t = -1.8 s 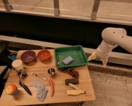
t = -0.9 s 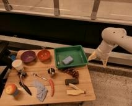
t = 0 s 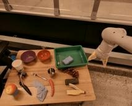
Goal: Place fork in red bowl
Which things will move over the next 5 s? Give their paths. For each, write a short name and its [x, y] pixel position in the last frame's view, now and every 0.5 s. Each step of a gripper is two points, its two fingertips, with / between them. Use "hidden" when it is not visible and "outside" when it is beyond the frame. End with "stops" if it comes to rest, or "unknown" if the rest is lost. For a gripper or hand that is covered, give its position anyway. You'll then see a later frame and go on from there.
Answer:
robot's right gripper: [90, 60]/[105, 67] [90, 60]/[105, 66] [79, 59]/[93, 62] [67, 59]/[82, 60] [66, 59]/[81, 59] [55, 60]/[69, 57] [42, 62]/[57, 58] [41, 62]/[56, 58] [34, 67]/[48, 61] [30, 74]/[44, 67] [30, 74]/[44, 67]

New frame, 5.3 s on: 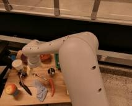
metal fork: [39, 77] [39, 77] [39, 77] [39, 77] [39, 77] [40, 77] [40, 76] [38, 75] [37, 66] [39, 61] [41, 56]
robot's right gripper: [30, 74]/[44, 68] [29, 75]/[42, 69] [30, 78]/[42, 71] [32, 79]/[43, 72] [33, 78]/[45, 72] [35, 78]/[44, 74] [38, 77]/[41, 76] [39, 75]/[39, 75] [38, 66]/[38, 66] [43, 54]/[44, 54] [43, 54]/[43, 54]

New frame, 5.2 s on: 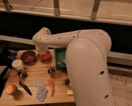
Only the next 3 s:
metal fork: [42, 54] [43, 46] [43, 47] [44, 51] [43, 54] [43, 56] [43, 57]
robot's right gripper: [43, 53]/[44, 53] [44, 45]/[45, 45] [43, 45]/[44, 45] [45, 49]/[45, 49] [44, 53]/[48, 54] [41, 54]/[50, 55] [40, 54]/[50, 55]

